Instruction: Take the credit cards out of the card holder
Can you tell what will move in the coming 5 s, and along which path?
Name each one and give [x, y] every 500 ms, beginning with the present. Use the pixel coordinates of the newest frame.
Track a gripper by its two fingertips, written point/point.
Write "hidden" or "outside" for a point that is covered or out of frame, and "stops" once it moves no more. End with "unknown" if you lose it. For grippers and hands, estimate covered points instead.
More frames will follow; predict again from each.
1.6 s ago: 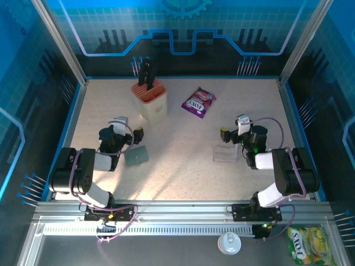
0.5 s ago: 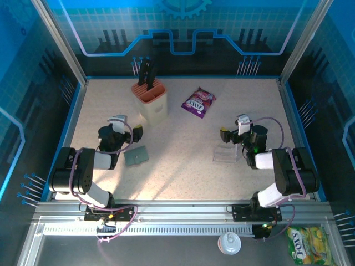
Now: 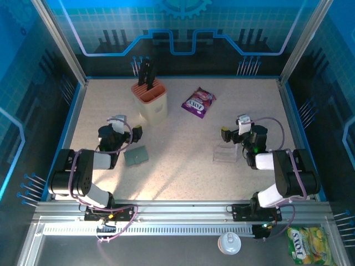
clear plastic card stand: [225, 152] [225, 152] [225, 152] [225, 152] [225, 152] [225, 153] [222, 151] [210, 138] [197, 126] stops
robot's left gripper: [122, 123]/[139, 126] [109, 114]/[128, 112] [102, 115]/[119, 106] [107, 122]/[125, 114] [107, 126]/[126, 120] [108, 125]/[127, 119] [109, 124]/[127, 119] stops
robot's right gripper: [224, 127]/[241, 121] [229, 119]/[248, 116] [234, 125]/[251, 127] [236, 143]/[246, 144] [235, 143]/[240, 143] [235, 145]/[237, 145] [234, 145]/[235, 145] [220, 129]/[221, 129] [207, 118]/[207, 118] stops

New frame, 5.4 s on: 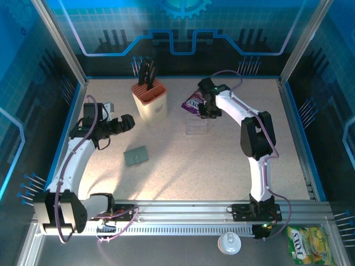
green card holder: [136, 156] [137, 158] [137, 160] [139, 167] [140, 172] [140, 172] [140, 172] [145, 172] [145, 172] [156, 162] [173, 162]
robot's left gripper: [114, 128]/[132, 122] [126, 139]/[140, 128] [131, 150]/[144, 139] [132, 160]/[147, 150] [132, 173]/[149, 163] [130, 167]/[148, 160] [130, 169]/[149, 164] [136, 174]/[155, 171] [137, 173]/[154, 171] [148, 162]/[163, 161] [167, 162]/[182, 161]
robot's right gripper: [205, 117]/[209, 117] [204, 116]/[210, 116] [202, 122]/[210, 122] [200, 124]/[208, 124] [199, 127]/[207, 127] [198, 127]/[206, 128] [199, 128]/[207, 129] stops

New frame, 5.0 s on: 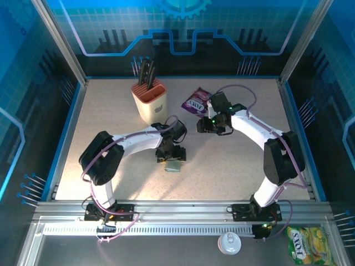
green card holder: [173, 162] [183, 165] [184, 164] [184, 164] [184, 164] [184, 164] [184, 164] [184, 164] [183, 164] [182, 164] [180, 163]
robot's left gripper: [166, 162]/[181, 161] [174, 166]/[189, 164] [174, 162]/[189, 160] [163, 163]/[180, 159] [163, 162]/[179, 158] [157, 162]/[174, 156] [149, 159]/[165, 152] [150, 159]/[165, 154] [159, 161]/[171, 156] [169, 159]/[175, 156] [179, 159]/[179, 159]
robot's right gripper: [199, 130]/[208, 130] [201, 134]/[209, 134] [196, 140]/[205, 140] [189, 153]/[198, 153] [185, 162]/[193, 161] [184, 162]/[191, 161] [184, 163]/[190, 162] [185, 163]/[190, 163] [187, 163]/[188, 163] [187, 163]/[187, 163] [184, 163]/[184, 163]

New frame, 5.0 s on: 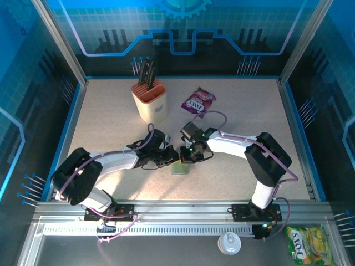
robot's left gripper: [179, 159]/[179, 159] [179, 162]/[179, 162] [179, 162]/[179, 162] [180, 162]/[180, 162] [179, 162]/[181, 161] [179, 161]/[181, 159] [178, 156]/[181, 155] [177, 155]/[178, 155] [173, 162]/[173, 162] [169, 163]/[170, 163] [173, 161]/[173, 161]
robot's right gripper: [184, 163]/[184, 163] [184, 163]/[184, 163] [185, 162]/[185, 162] [197, 163]/[197, 163] [198, 161]/[200, 161] [194, 160]/[196, 160] [195, 160]/[195, 160] [192, 153]/[192, 153] [187, 151]/[187, 151] [185, 150]/[185, 150] [195, 149]/[195, 149]

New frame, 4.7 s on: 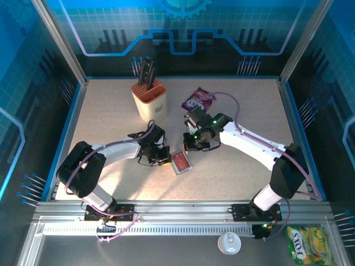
robot's left gripper: [170, 163]/[170, 162] [175, 164]/[175, 164] [174, 164]/[174, 164] [171, 164]/[171, 164] [170, 164]/[170, 164] [169, 164]/[170, 164] [169, 164]/[170, 164] [172, 157]/[173, 157] [174, 155]/[175, 154] stops
robot's right gripper: [187, 149]/[187, 149] [199, 153]/[199, 153] [202, 155]/[202, 155] [203, 157]/[203, 157] [205, 158]/[206, 158] [208, 158]/[209, 158] [208, 158]/[211, 158] [211, 157]/[218, 156] [203, 153]/[211, 152] [195, 157]/[209, 155] [198, 161]/[212, 160]

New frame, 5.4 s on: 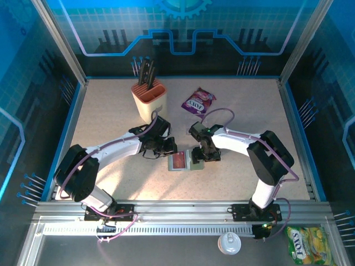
robot's left gripper: [175, 152]/[176, 152] [177, 152]/[178, 152] [173, 161]/[174, 160] [172, 162]/[172, 162] [171, 163]/[171, 163] [171, 163]/[171, 163] [171, 163]/[171, 163] [170, 162]/[170, 162] [172, 160]/[173, 160] [171, 162]/[171, 162] [171, 163]/[171, 162]
robot's right gripper: [198, 162]/[211, 160] [194, 158]/[207, 157] [180, 152]/[190, 152] [177, 155]/[185, 156] [177, 157]/[184, 158] [178, 158]/[184, 158] stops

